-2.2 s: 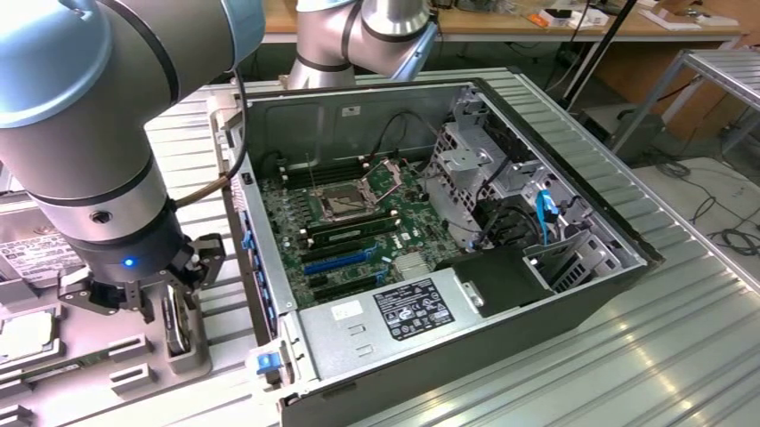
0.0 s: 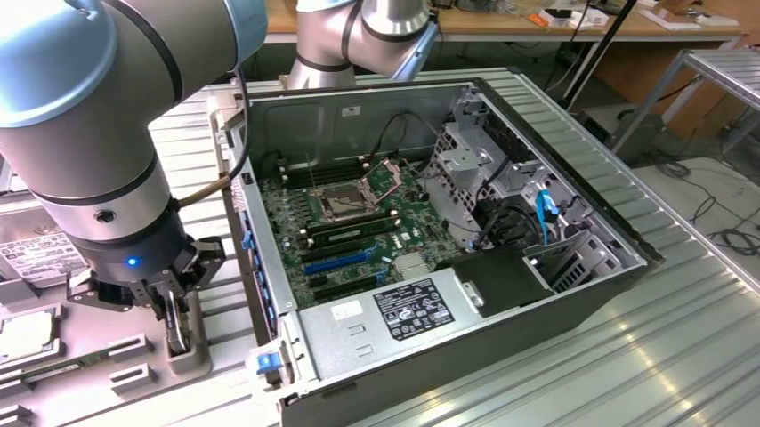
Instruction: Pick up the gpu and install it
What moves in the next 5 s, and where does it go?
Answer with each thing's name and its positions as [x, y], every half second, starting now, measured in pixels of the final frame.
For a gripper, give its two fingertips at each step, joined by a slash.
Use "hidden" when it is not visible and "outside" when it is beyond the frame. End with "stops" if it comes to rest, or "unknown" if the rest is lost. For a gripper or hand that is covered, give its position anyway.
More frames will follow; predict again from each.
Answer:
graphics card: [171, 301] [171, 301] [171, 300] [171, 300] [168, 296] [164, 288] [160, 279] [156, 272] [153, 266] [150, 259] [145, 250]
gripper: [182, 307]/[165, 312] [182, 307]/[165, 312] [181, 305]/[164, 310] [180, 303]/[163, 308] [178, 298]/[161, 303] [174, 289]/[156, 294] [172, 283]/[153, 288] [169, 276]/[150, 281] [167, 270]/[147, 276] [163, 262]/[143, 267] [160, 255]/[139, 260]

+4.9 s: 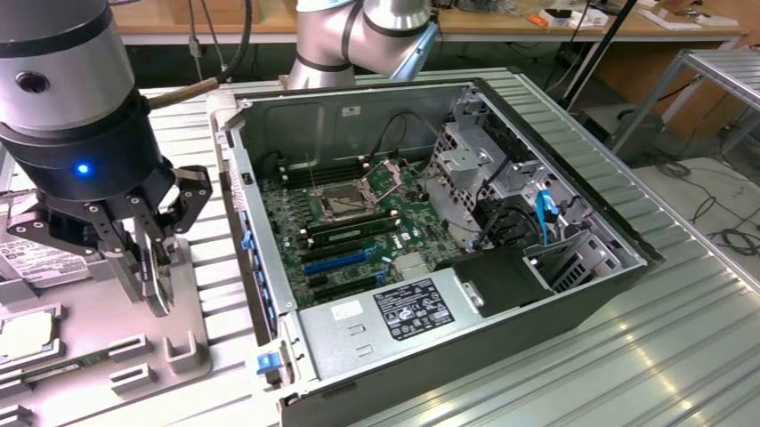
graphics card: [146, 253] [141, 240] [137, 229] [133, 219] [134, 217] [135, 214] [139, 211] [146, 208] [144, 201] stops
gripper: [161, 256]/[140, 262] [156, 245]/[134, 250] [151, 234]/[129, 240] [148, 226]/[125, 231] [147, 223]/[123, 228] [148, 222]/[125, 227] [156, 221]/[133, 226] [158, 217]/[135, 222] [155, 209]/[132, 214] stops

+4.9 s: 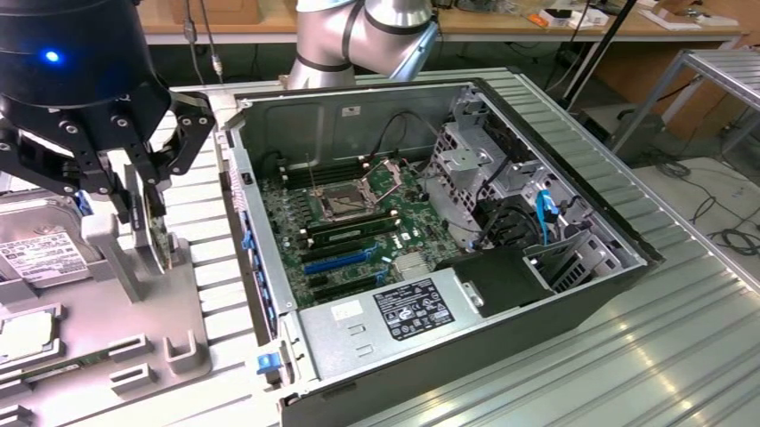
graphics card: [142, 197] [142, 197] [145, 196] [152, 194] [159, 192] [164, 191] [164, 191] [163, 188] [162, 185] [167, 183] [175, 182]
gripper: [155, 207]/[132, 212] [155, 207]/[132, 212] [157, 207]/[133, 212] [163, 206]/[140, 211] [170, 204]/[147, 208] [173, 201]/[150, 206] [173, 201]/[150, 205] [173, 199]/[149, 204] [172, 193]/[149, 198] [174, 193]/[150, 197] [186, 191]/[163, 195]

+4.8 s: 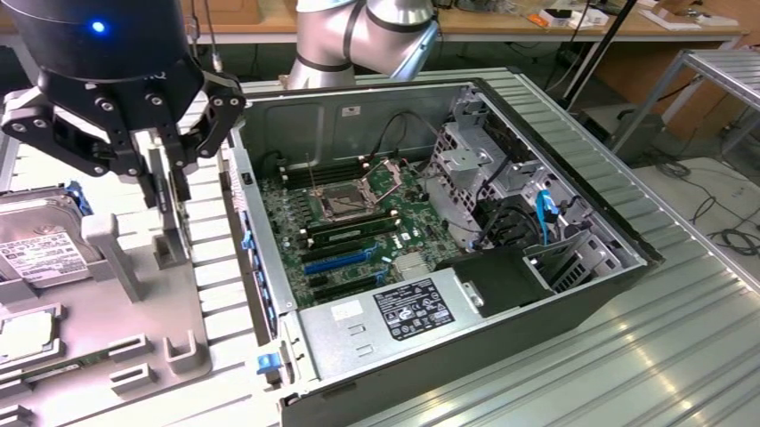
graphics card: [170, 183] [183, 181] [196, 179] [207, 177] [219, 176] [232, 174] [242, 173] [252, 172] [262, 170] [272, 168] [281, 167]
gripper: [180, 192]/[157, 196] [196, 189]/[173, 194] [207, 188]/[184, 192] [217, 186]/[196, 190] [229, 184]/[208, 188] [243, 182]/[222, 186] [252, 180]/[231, 185] [263, 179]/[243, 183] [271, 177]/[251, 181] [278, 176]/[259, 180] [289, 175]/[270, 178]

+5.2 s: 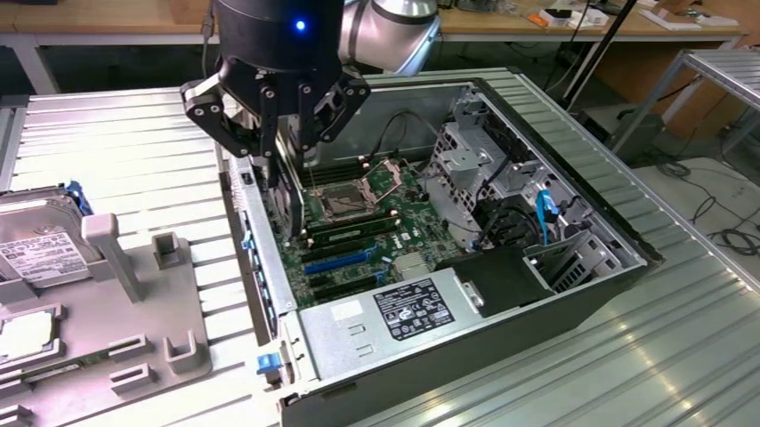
graphics card: [285, 166] [294, 165] [305, 164] [315, 162] [324, 161] [333, 159] [340, 158] [351, 156] [362, 154] [374, 153] [386, 152]
gripper: [292, 174]/[273, 178] [301, 173]/[282, 176] [312, 171]/[294, 175] [323, 169]/[306, 173] [331, 168]/[314, 171] [342, 166]/[325, 170] [347, 165]/[330, 169] [356, 164]/[340, 167] [368, 162]/[352, 165] [383, 160]/[368, 163] [398, 157]/[383, 160]

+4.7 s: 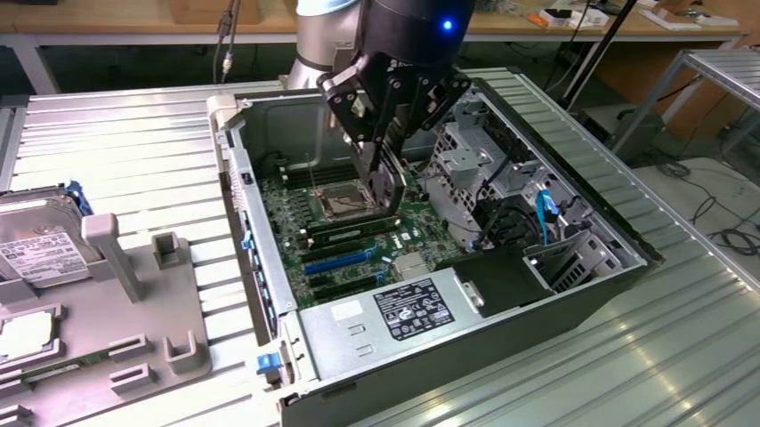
graphics card: [378, 153] [391, 151] [402, 150] [411, 148] [422, 147] stops
gripper: [388, 159]/[373, 162] [403, 157]/[388, 160] [411, 155]/[396, 158] [423, 153]/[409, 156] [432, 152]/[418, 155] [441, 151]/[427, 153] stops

